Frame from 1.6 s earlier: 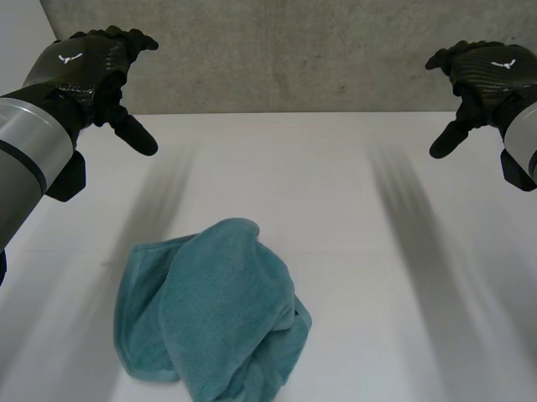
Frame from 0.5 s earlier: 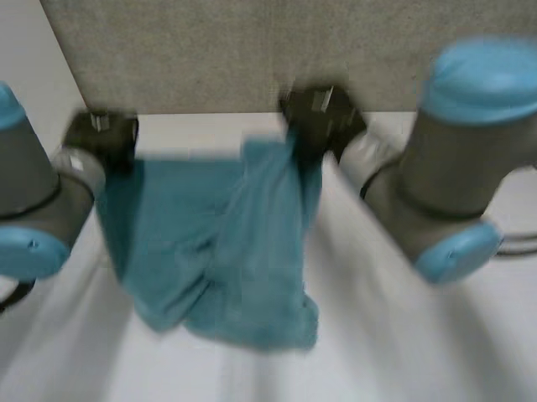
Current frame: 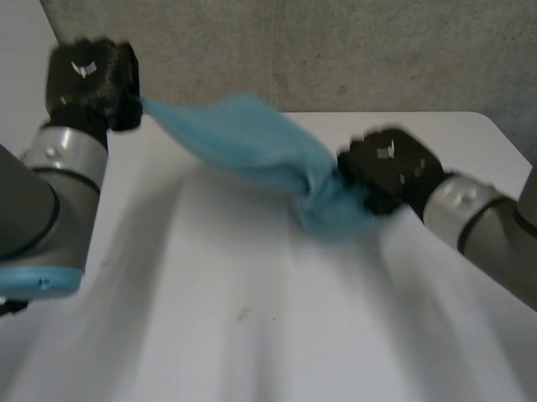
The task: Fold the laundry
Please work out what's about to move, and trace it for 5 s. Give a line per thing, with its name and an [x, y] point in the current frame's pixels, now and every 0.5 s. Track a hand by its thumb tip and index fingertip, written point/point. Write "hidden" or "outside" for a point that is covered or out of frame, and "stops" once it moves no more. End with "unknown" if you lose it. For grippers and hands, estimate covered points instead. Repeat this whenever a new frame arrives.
teal towel: [273, 163] [263, 163] [254, 164] [245, 170] [236, 176] [266, 193] [330, 220] [319, 224] [319, 224] [305, 183] [282, 113]
left robot hand: [136, 111]/[137, 96] [151, 65]/[156, 47] [159, 31]/[168, 10] [138, 38]/[147, 16] [117, 46]/[126, 22] [123, 87]/[130, 65] [152, 162]/[157, 146] [139, 171]/[142, 156] [138, 174]/[140, 159] [117, 128]/[120, 116] [81, 51]/[87, 43]
right robot hand: [369, 205]/[344, 174] [362, 262]/[339, 213] [356, 300]/[336, 238] [354, 257]/[339, 211] [353, 215]/[342, 184] [372, 180]/[363, 161] [412, 170]/[400, 143] [401, 235]/[391, 187] [389, 260]/[384, 222] [413, 186]/[409, 162] [458, 72]/[452, 61]

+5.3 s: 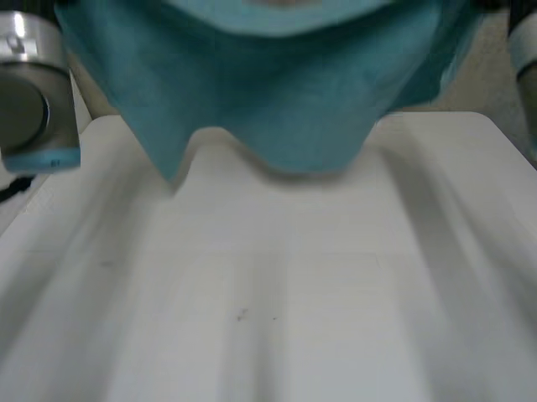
teal towel: [268, 71] [282, 150] [294, 206] [294, 206] [292, 213] [289, 231] [286, 248] [282, 160] [279, 66] [285, 195] [281, 193]
left robot hand: [60, 4]/[67, 0] [81, 111]/[85, 100] [94, 177]/[96, 161] [95, 179]/[98, 163] [94, 182]/[98, 166] [91, 186]/[96, 169] [87, 189]/[95, 173] [76, 134]/[82, 117] [73, 88]/[76, 71] [104, 201]/[107, 186] [62, 173]/[62, 157]
right robot hand: [485, 4]/[478, 0] [453, 163]/[450, 131] [441, 265]/[441, 214] [443, 272]/[439, 227] [452, 266]/[445, 228] [472, 242]/[461, 211] [492, 217]/[476, 194] [502, 151]/[487, 128] [492, 111]/[480, 83] [442, 255]/[428, 222] [447, 267]/[437, 224]

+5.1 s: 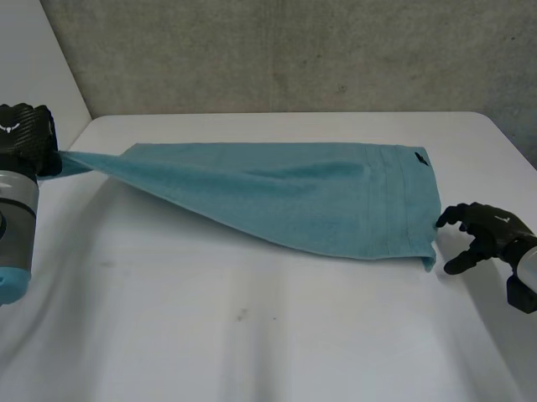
teal towel: [281, 193] [280, 191] [288, 198] [305, 232] [318, 209] [322, 213] [322, 213] [323, 212] [338, 216] [354, 224] [313, 222]
left robot hand: [57, 169]/[57, 153] [62, 175]/[62, 159] [65, 217]/[70, 203] [103, 216]/[111, 200] [147, 171]/[154, 155] [169, 163]/[187, 96] [166, 209]/[175, 129] [161, 222]/[162, 143] [161, 222]/[163, 143] [159, 219]/[161, 139] [167, 219]/[170, 138]
right robot hand: [448, 269]/[438, 224] [440, 248]/[434, 220] [519, 231]/[506, 209] [512, 236]/[480, 207] [487, 196]/[473, 175] [492, 184]/[488, 122] [503, 254]/[488, 207] [511, 250]/[503, 219] [518, 213]/[514, 194] [442, 180]/[425, 149] [265, 245]/[230, 192]

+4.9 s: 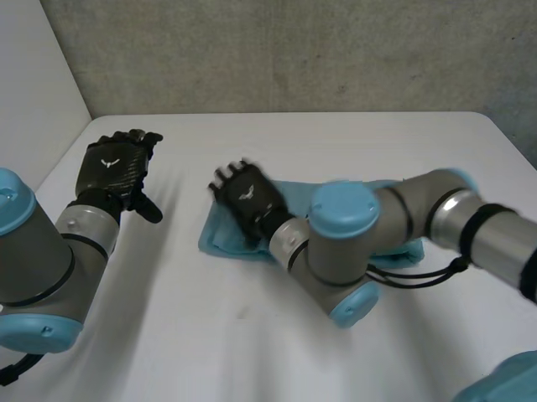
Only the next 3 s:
teal towel: [313, 222] [313, 222] [319, 224] [300, 224] stops
left robot hand: [159, 219]/[160, 137] [226, 221]/[245, 145] [221, 216]/[238, 135] [205, 194]/[216, 110] [180, 171]/[187, 79] [153, 148]/[157, 46] [131, 129]/[132, 20]
right robot hand: [250, 243]/[212, 189] [378, 260]/[361, 214] [402, 200]/[385, 170] [308, 219]/[280, 161] [339, 193]/[318, 118] [406, 150]/[400, 63] [461, 115]/[465, 19]

